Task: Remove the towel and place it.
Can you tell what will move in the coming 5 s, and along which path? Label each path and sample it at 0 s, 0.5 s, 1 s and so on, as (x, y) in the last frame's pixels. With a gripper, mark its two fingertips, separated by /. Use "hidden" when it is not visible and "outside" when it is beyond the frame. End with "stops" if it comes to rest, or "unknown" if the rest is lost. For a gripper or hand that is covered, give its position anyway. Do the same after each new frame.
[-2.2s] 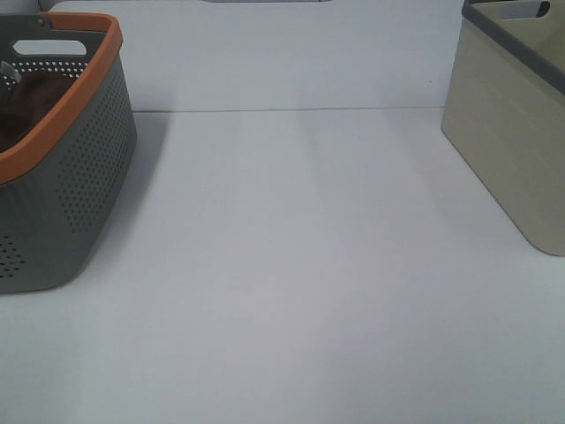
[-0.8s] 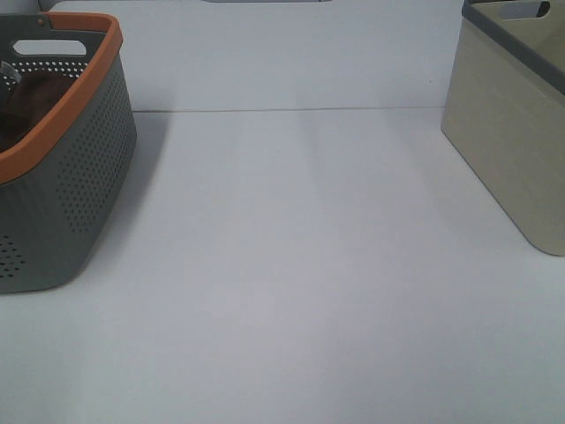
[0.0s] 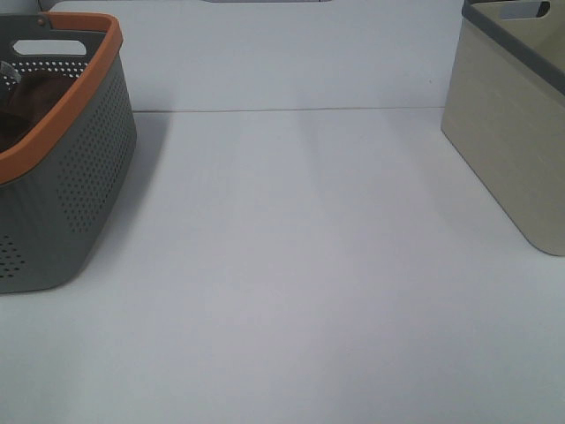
left gripper: outside outside outside outside outside outside outside outside (11, 111)/(1, 105) (21, 125)/(2, 120) (19, 129)/(7, 126)

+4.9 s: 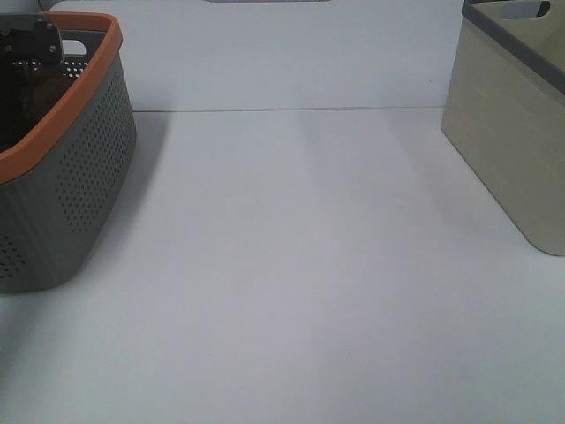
brown towel: (22, 110) (21, 109) (15, 103) (7, 94) (28, 66) (138, 26) (230, 88) (300, 95) (322, 118) (340, 143) (352, 154)
left gripper: (19, 129)/(5, 125) (14, 111)/(10, 110) (3, 72)/(0, 71) outside outside outside outside outside outside outside outside
right gripper: outside outside outside outside outside outside outside (488, 160)/(542, 107) (460, 124)/(503, 76) (429, 85)/(461, 44) (402, 70)/(426, 40)

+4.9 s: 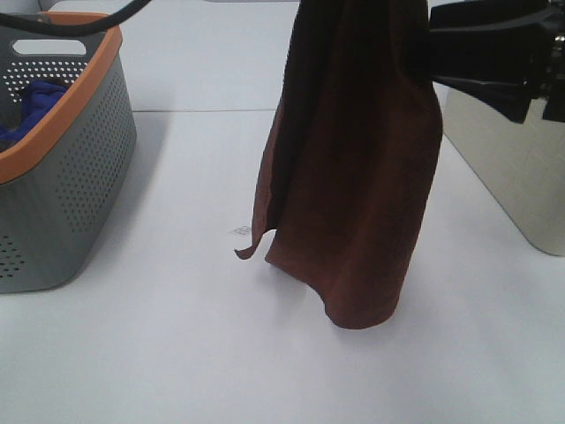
brown towel: (353, 161) (348, 138) (330, 148) (331, 142) (334, 137) (337, 136) (327, 141) (338, 124) (319, 133) (330, 146) (351, 148)
right gripper: (406, 57)/(431, 19) (392, 110)/(414, 97) (373, 191)/(393, 185) (368, 216)/(385, 213) (365, 248)/(378, 245) (361, 238)/(373, 240) (348, 258)/(354, 261) (379, 205)/(384, 202) (449, 173)/(453, 168) (471, 163)/(475, 158) (467, 119)/(470, 114)

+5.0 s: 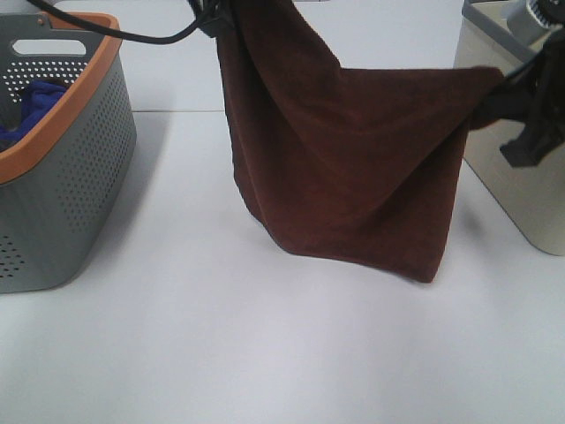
brown towel: (351, 148) (338, 132) (325, 117) (317, 187) (317, 228) (316, 247) (316, 251) stops
left gripper: (233, 42)/(229, 41) (234, 74)/(229, 72) (234, 106)/(230, 104) (208, 182)/(202, 179) (190, 225)/(184, 221) (192, 241)/(183, 235) (212, 242)/(191, 229) (220, 247)/(196, 228) (244, 163)/(197, 134) (262, 87)/(192, 49) outside
right gripper: (467, 119)/(470, 114) (435, 103)/(438, 102) (403, 87)/(407, 89) (413, 196)/(418, 200) (427, 277)/(433, 282) (425, 306)/(438, 310) (416, 308)/(459, 308) (423, 277)/(479, 276) (450, 155)/(520, 163) (471, 64)/(550, 80) outside

